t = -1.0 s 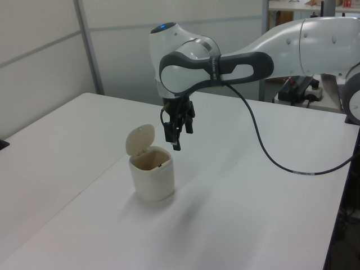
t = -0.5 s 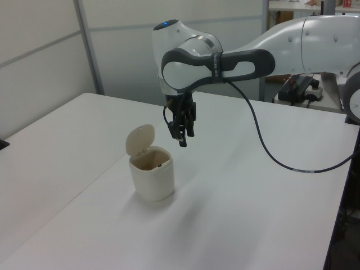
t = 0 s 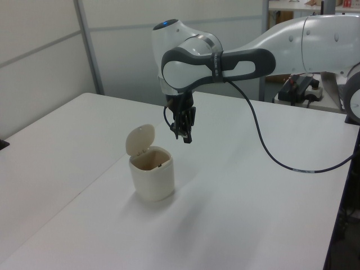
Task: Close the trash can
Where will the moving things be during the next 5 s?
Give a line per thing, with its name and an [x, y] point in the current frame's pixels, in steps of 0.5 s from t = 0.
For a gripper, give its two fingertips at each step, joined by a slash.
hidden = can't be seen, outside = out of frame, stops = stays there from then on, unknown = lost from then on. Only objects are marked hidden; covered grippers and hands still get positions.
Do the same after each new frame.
cream trash can lid: [140, 140] [140, 140] [140, 140] [140, 140] [142, 142] [146, 148] [150, 157] stops
gripper: [189, 142]/[188, 142] [176, 138]/[175, 138] [144, 120]/[144, 120] [134, 125]/[133, 125] [136, 129]/[136, 129] [151, 145]/[151, 145] [157, 159]/[157, 159] [159, 161]/[158, 161] [159, 162]/[158, 162] [158, 150]/[158, 150] [175, 145]/[169, 152]

